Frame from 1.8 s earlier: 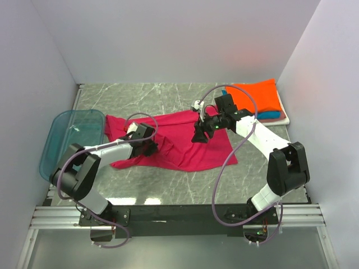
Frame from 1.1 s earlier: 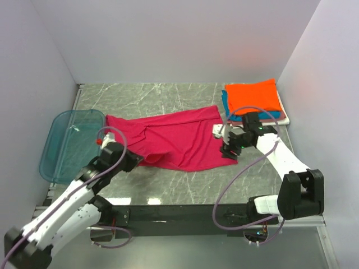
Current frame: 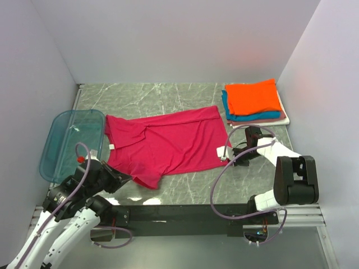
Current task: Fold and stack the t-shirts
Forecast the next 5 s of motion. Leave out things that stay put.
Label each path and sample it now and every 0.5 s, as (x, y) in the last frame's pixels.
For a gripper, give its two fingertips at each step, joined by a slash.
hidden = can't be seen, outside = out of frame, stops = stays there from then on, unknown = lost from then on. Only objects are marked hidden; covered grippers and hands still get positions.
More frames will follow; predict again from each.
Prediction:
robot's left gripper: (131, 176)/(131, 176) (124, 183)/(124, 183) (128, 184)/(128, 184) (138, 168)/(138, 168) (140, 152)/(140, 152) (137, 141)/(137, 141) (130, 134)/(130, 134) (125, 129)/(125, 129) (124, 128)/(124, 128) (126, 126)/(126, 126) (129, 118)/(129, 118)
robot's right gripper: (233, 164)/(233, 164) (240, 168)/(240, 168) (242, 170)/(242, 170) (240, 161)/(240, 161) (240, 156)/(240, 156) (240, 151)/(240, 151) (239, 145)/(239, 145) (233, 142)/(233, 142) (231, 138)/(231, 138) (231, 139)/(231, 139) (229, 134)/(231, 131)

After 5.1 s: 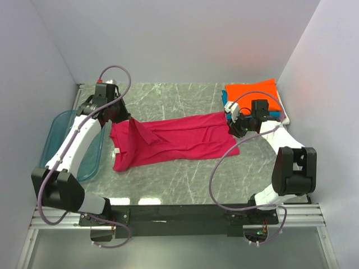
robot's left gripper: (131, 117)/(131, 117) (139, 111)/(139, 111) (142, 114)/(142, 114) (144, 114)/(144, 114) (123, 101)/(139, 99) (90, 132)/(109, 125) (88, 141)/(108, 134) (88, 141)/(107, 134) (88, 141)/(107, 134) (118, 154)/(127, 145) (120, 166)/(125, 156)
robot's right gripper: (228, 132)/(231, 129) (227, 135)/(229, 131) (226, 137)/(228, 134) (226, 137)/(228, 134) (202, 148)/(203, 143) (152, 143)/(153, 138) (148, 140)/(150, 135) (153, 137)/(153, 137) (170, 120)/(175, 115) (186, 136)/(190, 127) (210, 159)/(211, 149)

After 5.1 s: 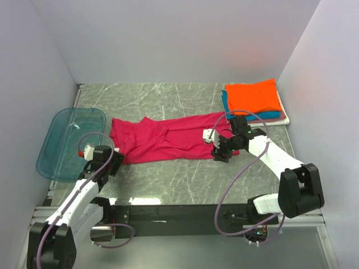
crimson t-shirt: (173, 139) (173, 139) (173, 139) (174, 141) (178, 146) (184, 154) (187, 160) stops
robot's left gripper: (118, 165)/(123, 155) (115, 165)/(118, 159) (114, 165)/(116, 162) (114, 160)/(114, 160) (112, 160)/(112, 160) (117, 165)/(117, 165) (116, 166)/(120, 158) (120, 143)/(128, 136) (110, 131)/(125, 125) (126, 131)/(134, 128) (131, 132)/(137, 130)
robot's right gripper: (214, 159)/(214, 149) (228, 162)/(227, 152) (230, 159)/(228, 150) (231, 152)/(231, 152) (238, 158)/(238, 158) (250, 179)/(250, 179) (255, 188)/(254, 171) (222, 153)/(224, 138) (156, 130)/(162, 124) (172, 121)/(177, 116) (192, 123)/(196, 117)

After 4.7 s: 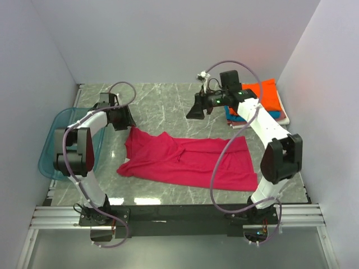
crimson t-shirt: (188, 161) (188, 160) (181, 148) (176, 138) (176, 138) (175, 140) (172, 149) (172, 152) (172, 152) (173, 152) (177, 152)
robot's left gripper: (128, 128)/(136, 125) (135, 133)/(136, 133) (136, 105)/(136, 105) (138, 89)/(146, 85) (88, 75)/(106, 67) (96, 131)/(113, 124) (103, 143)/(118, 135) (119, 147)/(129, 137) (123, 146)/(131, 136) (127, 136)/(135, 126) (130, 121)/(138, 113)
robot's right gripper: (185, 117)/(190, 110) (195, 124)/(199, 118) (204, 127)/(209, 119) (202, 168)/(205, 155) (195, 181)/(197, 167) (197, 178)/(197, 178) (174, 203)/(172, 195) (210, 153)/(217, 141) (222, 165)/(227, 161) (226, 167)/(226, 167) (232, 169)/(232, 169)

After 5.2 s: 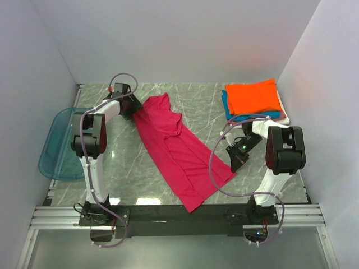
robot's left gripper: (134, 117)/(143, 109) (124, 105)/(137, 98) (105, 124)/(121, 119) (105, 130)/(122, 127) (107, 130)/(123, 128) (107, 130)/(123, 128) (107, 130)/(123, 128) (107, 130)/(124, 128) (107, 130)/(124, 128) (116, 131)/(131, 130) (145, 139)/(157, 139)
robot's right gripper: (233, 172)/(233, 172) (221, 137)/(226, 131) (180, 109)/(189, 110) (178, 108)/(187, 111) (180, 113)/(184, 114) (181, 115)/(181, 115) (182, 108)/(182, 108) (174, 115)/(174, 115) (164, 125)/(165, 124) (172, 123)/(177, 115) (208, 149)/(211, 141)

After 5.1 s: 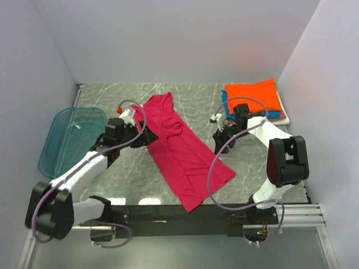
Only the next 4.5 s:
crimson t-shirt: (178, 152) (178, 152) (178, 152) (178, 152) (178, 152) (178, 152) (174, 146) stops
robot's left gripper: (147, 139)/(158, 137) (159, 95)/(166, 94) (160, 100)/(168, 99) (161, 94)/(169, 94) (163, 96)/(169, 96) (166, 98)/(166, 98) (149, 91)/(149, 91) (151, 95)/(151, 95) (146, 99)/(146, 99) (141, 99)/(141, 99)
robot's right gripper: (214, 153)/(218, 146) (218, 159)/(222, 152) (217, 158)/(221, 152) (216, 158)/(220, 153) (218, 163)/(222, 158) (220, 164)/(224, 159) (223, 167)/(227, 162) (222, 162)/(227, 156) (223, 160)/(223, 160) (226, 160)/(226, 160)

